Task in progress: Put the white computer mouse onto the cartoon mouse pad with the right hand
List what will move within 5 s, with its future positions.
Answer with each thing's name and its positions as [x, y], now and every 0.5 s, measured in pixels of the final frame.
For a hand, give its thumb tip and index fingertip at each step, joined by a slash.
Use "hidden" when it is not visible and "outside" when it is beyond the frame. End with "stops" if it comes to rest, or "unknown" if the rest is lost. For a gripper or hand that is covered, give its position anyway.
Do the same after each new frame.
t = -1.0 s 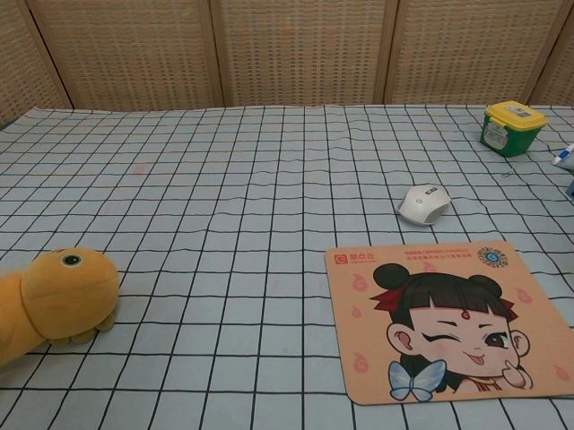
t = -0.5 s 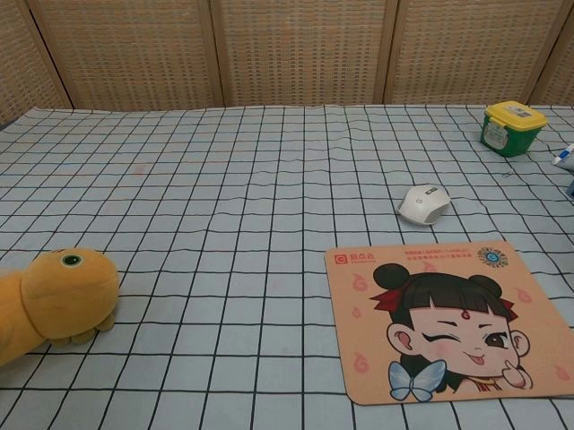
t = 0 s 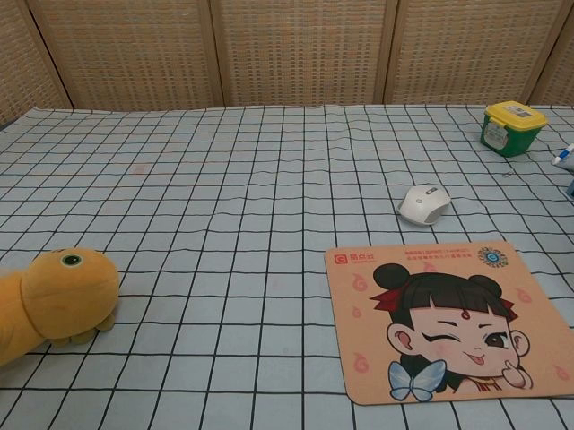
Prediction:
white computer mouse: [424, 204] [424, 204] [424, 204] [424, 204] [424, 204] [424, 204] [424, 207] [423, 212] [397, 219] [413, 306] [425, 305]
right robot hand: outside outside [572, 181]/[547, 113] [513, 199]/[460, 147] [467, 205]/[419, 164] [456, 221]/[406, 181] [448, 228]/[405, 193] [438, 232]/[404, 201] [415, 242]/[374, 212] [441, 322]/[384, 297] [451, 321]/[397, 297]

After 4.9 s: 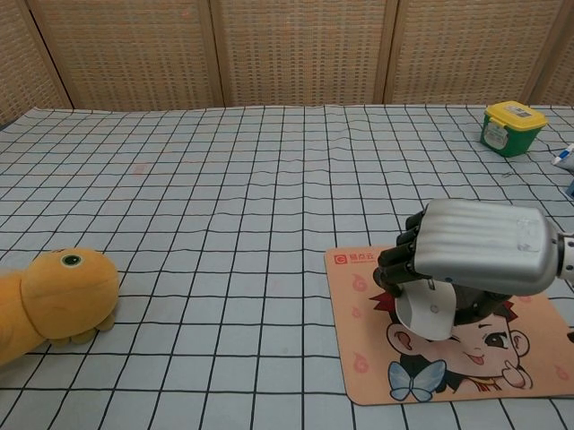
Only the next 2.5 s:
white computer mouse: [425, 304] [426, 310] [431, 305] [438, 300] [430, 299] [430, 299]
right robot hand: [451, 321]/[396, 296] [453, 322]/[397, 303] [456, 314]/[401, 301] [465, 310]/[396, 297] [460, 307]/[384, 292] [490, 226]/[419, 197]

